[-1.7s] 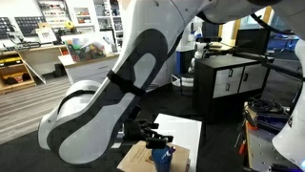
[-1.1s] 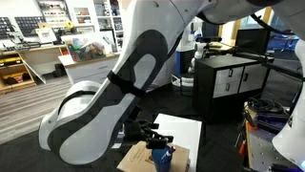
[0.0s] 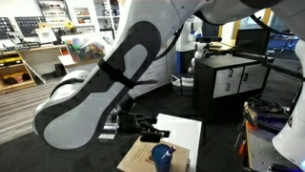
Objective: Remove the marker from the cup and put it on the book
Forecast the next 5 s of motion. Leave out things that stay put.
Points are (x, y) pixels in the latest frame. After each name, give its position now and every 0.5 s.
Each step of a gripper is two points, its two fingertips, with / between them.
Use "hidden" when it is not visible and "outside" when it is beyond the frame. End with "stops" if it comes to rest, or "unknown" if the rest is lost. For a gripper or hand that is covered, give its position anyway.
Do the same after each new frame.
gripper: (156, 122)/(167, 133) (160, 124)/(171, 137) (162, 127)/(172, 140) (163, 132)/(173, 146) (164, 136)/(174, 152) (168, 139)/(179, 155) (171, 142)/(182, 159) (176, 145)/(183, 156) (179, 148)/(181, 150) (178, 146)/(181, 150) (176, 144)/(183, 154)

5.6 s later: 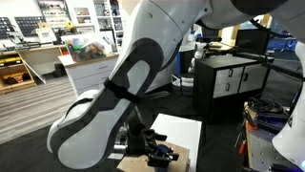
purple and white marker: (165, 156) (165, 156) (165, 157) (164, 157) (163, 158) (161, 157) (160, 154) (159, 151) (156, 147) (154, 141) (152, 135)
blue cup: (161, 160) (161, 161) (161, 163) (161, 164) (160, 167) (159, 166) (159, 165) (158, 164) (157, 162) (154, 161) (153, 160)
gripper: (166, 139)/(176, 156) (167, 141)/(177, 158) (171, 145)/(178, 155) (174, 148)/(176, 152) (173, 148)/(175, 151) (171, 145)/(174, 149) (171, 140)/(174, 143) (170, 135)/(172, 138) (169, 130)/(171, 133) (166, 126)/(168, 129) (164, 120)/(165, 124)

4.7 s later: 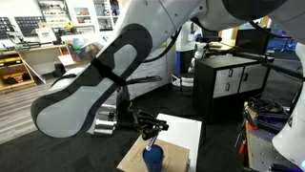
purple and white marker: (153, 140) (151, 133) (150, 126) (149, 130) (148, 134) (151, 139) (157, 141) (160, 142) (163, 143) (165, 145) (169, 153)
gripper: (165, 124)/(167, 127) (163, 118)/(165, 121) (161, 114)/(163, 117) (160, 120)/(161, 123) (162, 125)/(163, 129) (165, 130)/(167, 133) (169, 135)/(170, 139) (172, 136)/(173, 140) (175, 137)/(176, 141) (177, 139)/(179, 143) (177, 137)/(182, 149)

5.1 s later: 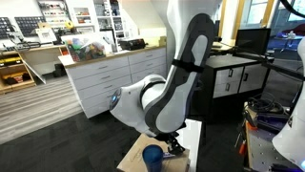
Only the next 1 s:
gripper: (177, 136)/(182, 149) (173, 129)/(180, 147) (173, 123)/(179, 140)

